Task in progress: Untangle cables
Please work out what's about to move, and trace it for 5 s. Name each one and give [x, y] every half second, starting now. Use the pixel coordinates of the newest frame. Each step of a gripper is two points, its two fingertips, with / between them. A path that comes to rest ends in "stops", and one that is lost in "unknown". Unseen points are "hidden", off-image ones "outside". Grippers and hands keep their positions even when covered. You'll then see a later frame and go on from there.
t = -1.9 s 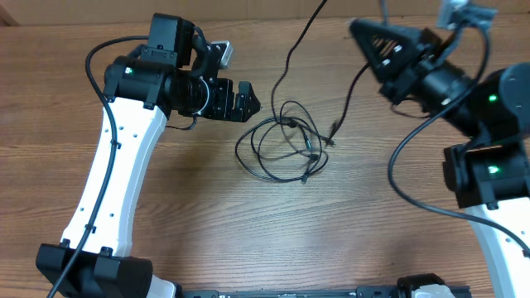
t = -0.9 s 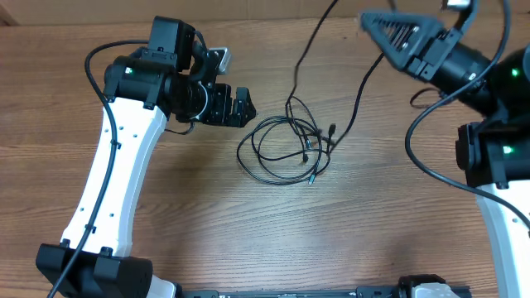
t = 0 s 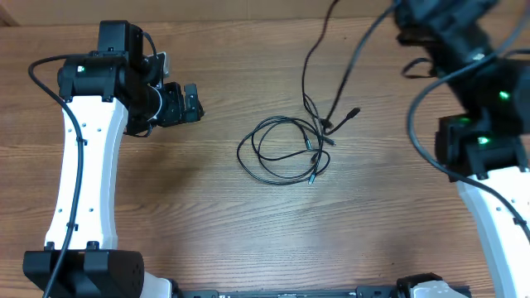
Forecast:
black cable with black plugs: [335, 74] [240, 70] [399, 56] [481, 106] [495, 140] [494, 162] [494, 162] [494, 164] [494, 168] [494, 168] [500, 178]
robot's left gripper: [160, 122]/[202, 112] [155, 123]/[198, 114] [155, 124]/[198, 114] [159, 120]/[201, 111] [172, 117]/[214, 110] [174, 114]/[216, 107] stops
robot's right gripper: outside outside outside outside outside outside [499, 139]/[511, 176] [488, 164]/[492, 178] [505, 146]/[514, 174] [511, 151]/[522, 176] [504, 169]/[506, 172]

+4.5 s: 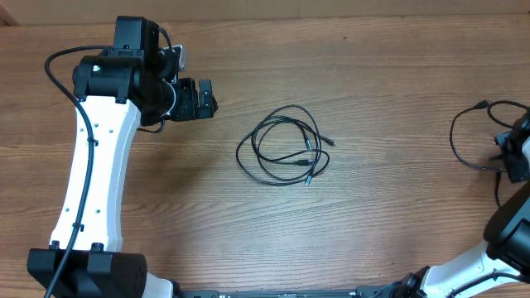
black cable with black plugs: [494, 168] [500, 178] [506, 188] [512, 199] [510, 194] [515, 191] [516, 186] stops
robot's right gripper: [511, 151]/[522, 176] [504, 169]/[506, 172] outside outside outside outside outside [489, 91]/outside [360, 109]/[384, 101] [320, 153]/[337, 131] [307, 178]/[315, 161]

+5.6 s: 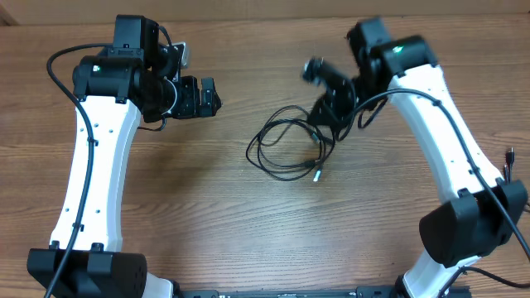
black cable with silver plugs: [291, 149] [300, 74] [290, 63] [275, 58] [288, 54] [362, 53] [423, 89] [431, 96] [439, 103] stops
robot's right gripper: [310, 119]/[310, 119] outside outside outside outside outside outside outside outside [442, 29]/[468, 56] [349, 64]/[373, 88]

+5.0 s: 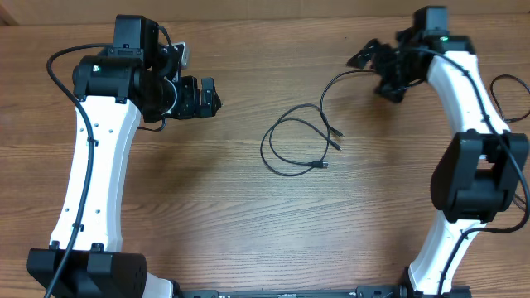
black cable with silver plugs: [439, 103] [439, 103] [439, 103] [439, 103] [437, 102] [433, 85] [443, 74] [464, 80] [484, 99] [480, 101] [480, 101]
thin black USB cable: [298, 142] [298, 142] [298, 142] [298, 142] [298, 142] [304, 129] [308, 121] stops
robot's right gripper: [349, 64]/[373, 88] [326, 67]/[352, 89] [325, 71]/[345, 88] [327, 75]/[340, 86] [328, 77]/[328, 77] [329, 45]/[329, 45] outside [483, 25]/[483, 25] outside [476, 53]/[495, 78] [359, 67]/[393, 73]

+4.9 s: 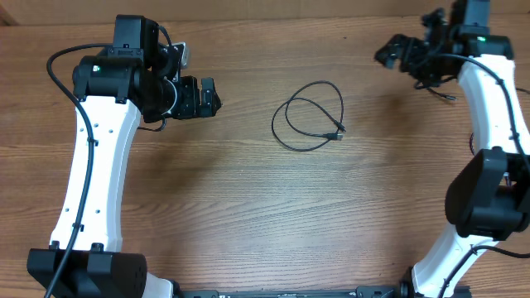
thin black USB cable: [310, 118] [310, 118] [310, 118] [310, 118] [345, 115] [381, 115] [402, 117] stops
robot's left gripper: [179, 110]/[220, 104] [179, 110]/[220, 104] [179, 110]/[220, 104] [179, 110]/[220, 104] [179, 110]/[220, 104] [179, 110]/[220, 104] [179, 110]/[220, 104] [179, 110]/[220, 104] [179, 110]/[220, 104] [185, 86]/[228, 88] [169, 112]/[217, 127]
robot's right gripper: [375, 58]/[407, 70] [335, 106]/[359, 103] [334, 122]/[356, 119] [339, 121]/[350, 120] [359, 118]/[374, 117] [429, 123]/[445, 129] [442, 90]/[471, 103] [423, 71]/[467, 84] stops

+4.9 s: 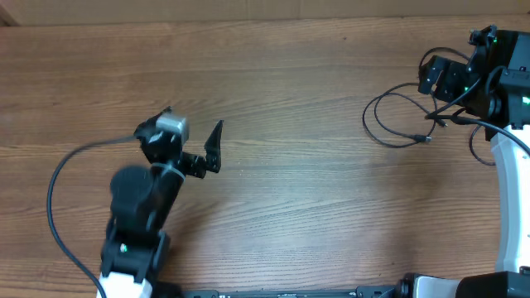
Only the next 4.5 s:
robot's left gripper: [174, 108]/[221, 121] [151, 153]/[200, 163] [156, 172]/[200, 178] stops
robot's right gripper: [423, 71]/[467, 84] [423, 72]/[467, 85] [423, 71]/[467, 84] [423, 71]/[467, 84] [423, 71]/[467, 84] [425, 64]/[469, 75] [389, 114]/[432, 105] [382, 159]/[422, 153] [372, 172]/[413, 163] [372, 172]/[413, 163]

